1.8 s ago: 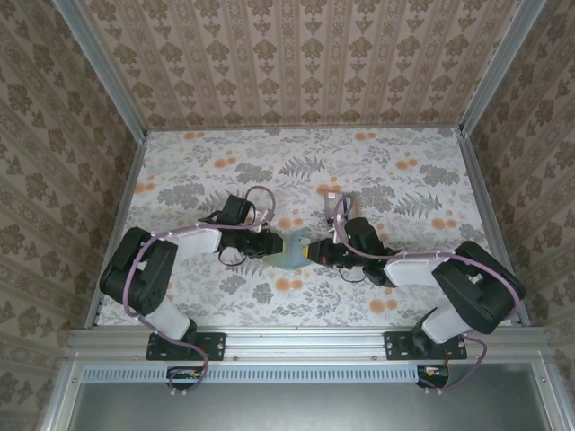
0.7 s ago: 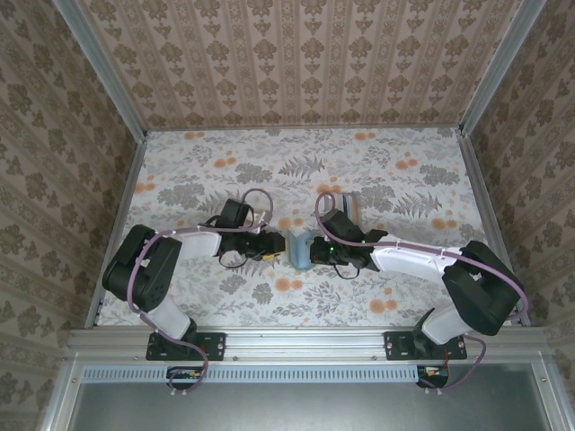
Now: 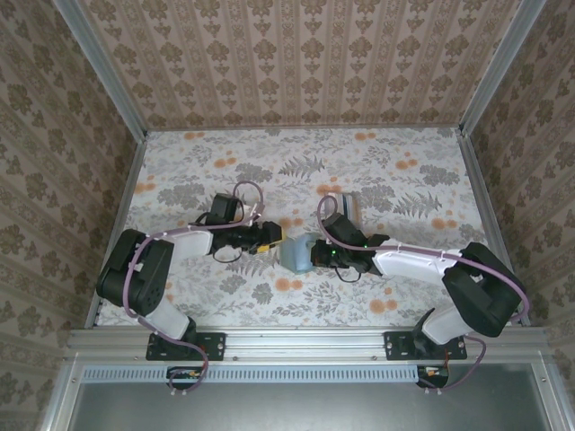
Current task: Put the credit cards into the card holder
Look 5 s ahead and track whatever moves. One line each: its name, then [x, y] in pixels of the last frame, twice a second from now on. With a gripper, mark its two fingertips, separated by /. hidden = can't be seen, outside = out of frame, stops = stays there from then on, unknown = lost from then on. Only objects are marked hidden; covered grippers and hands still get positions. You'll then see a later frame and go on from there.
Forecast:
clear stand with cards: [341, 208] [341, 208] [341, 208] [341, 208] [341, 208] [342, 209] [344, 210] [350, 211] [353, 211] [356, 211] [358, 211]
robot's left gripper: [274, 245]/[285, 238] [274, 254]/[279, 253] [275, 255]/[275, 255] [274, 251]/[274, 251] [270, 253]/[271, 253] [262, 250]/[270, 247] stops
robot's right gripper: [313, 256]/[314, 256] [317, 260]/[318, 260] [327, 254]/[339, 256] [306, 255]/[313, 254] [316, 250]/[328, 249] [333, 208]/[354, 206] [334, 204]/[355, 198] [347, 200]/[364, 195] [352, 197]/[366, 194] [352, 200]/[369, 196] [357, 199]/[371, 195]

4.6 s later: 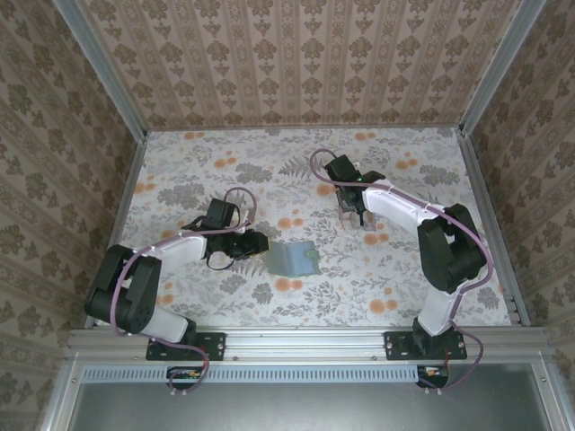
clear stand with cards: [357, 211] [359, 211] [361, 212] [363, 212] [366, 212] stops
robot's right gripper: [353, 200]/[369, 196] [356, 199]/[371, 195] [352, 205]/[370, 201] [359, 200]/[375, 196] [363, 199]/[370, 197] [363, 199]/[365, 199] [363, 198]/[364, 198] [359, 196]/[359, 196] [354, 202]/[366, 202] [358, 204]/[377, 203] [365, 203]/[381, 201]

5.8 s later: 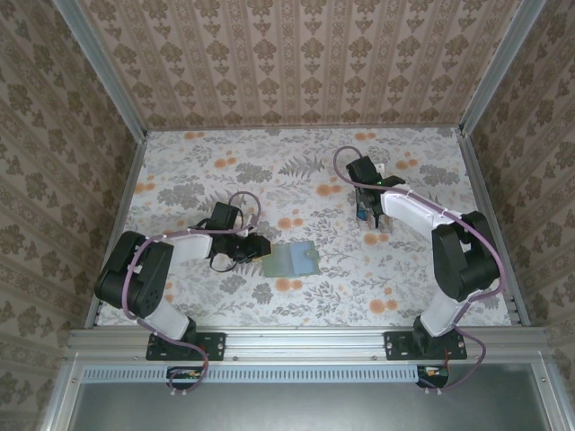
orange credit card: hidden hidden [360, 204] [311, 247] [297, 259] [293, 259] [289, 260] [285, 260] [281, 260] [277, 261] [276, 261]
robot's right gripper: [372, 199]/[387, 198] [379, 197]/[380, 197] [369, 197]/[370, 197] [314, 240]/[314, 240] [302, 251]/[302, 251] [298, 251]/[299, 251] [296, 253]/[296, 253] [292, 253]/[293, 254] [283, 257]/[284, 257] [278, 256]/[282, 258] [290, 258]/[299, 260]

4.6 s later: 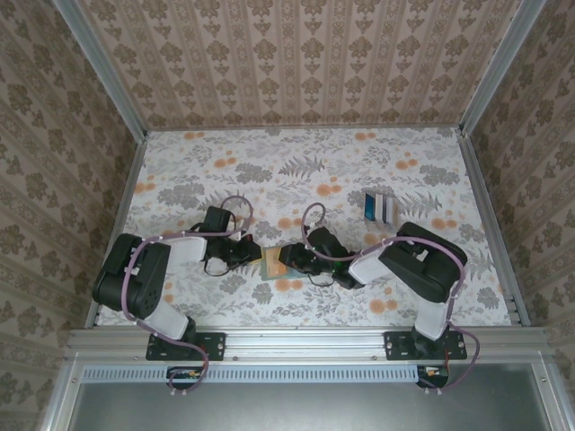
clear stand with cards: [381, 210] [381, 210] hidden [383, 212] [385, 212] [385, 212] [385, 212] [386, 212] [388, 213] [394, 213] [401, 214]
robot's right gripper: [278, 256]/[283, 259] [297, 253]/[309, 254] [348, 204]/[379, 202] [368, 204]/[395, 205] [374, 198]/[399, 200] [374, 200]/[400, 202] [373, 204]/[399, 207] [378, 204]/[403, 207] [383, 209]/[406, 212] [395, 203]/[415, 205] [401, 203]/[409, 204]

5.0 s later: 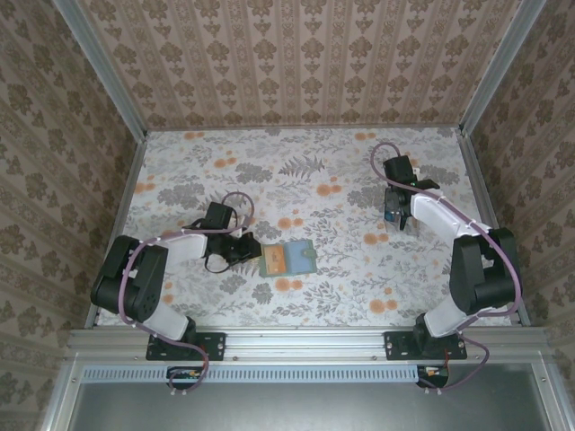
orange card with black stripe: hidden hidden [362, 209] [346, 234] [330, 259] [324, 270] stops
robot's right gripper: [401, 203]/[409, 204] [402, 197]/[402, 197] [338, 226]/[338, 226] [323, 250]/[323, 250] [330, 263]/[330, 263] [329, 264]/[330, 264] [334, 261]/[334, 261] stops

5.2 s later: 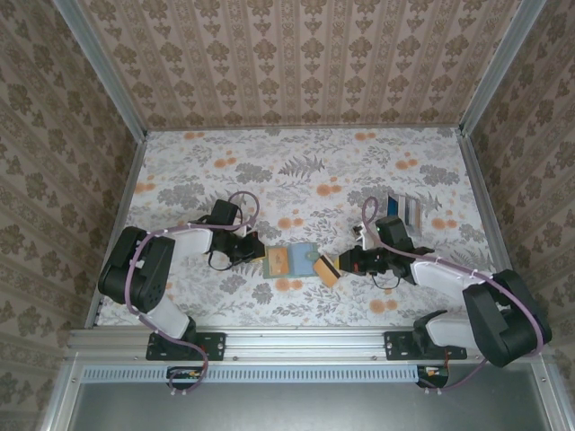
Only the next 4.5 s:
orange card with black stripe: [327, 270] [326, 271] [323, 272] [313, 267] [308, 262] [305, 261] [302, 258] [299, 257] [296, 257] [291, 258]
robot's right gripper: [335, 264]/[335, 265] [335, 266]/[335, 266] [332, 267]/[332, 268] [319, 260]/[320, 260] [317, 254]/[317, 254] [312, 253]/[312, 253] [309, 252]/[309, 252] [306, 251]/[307, 252] [304, 258]/[304, 258] [300, 256]/[301, 256]

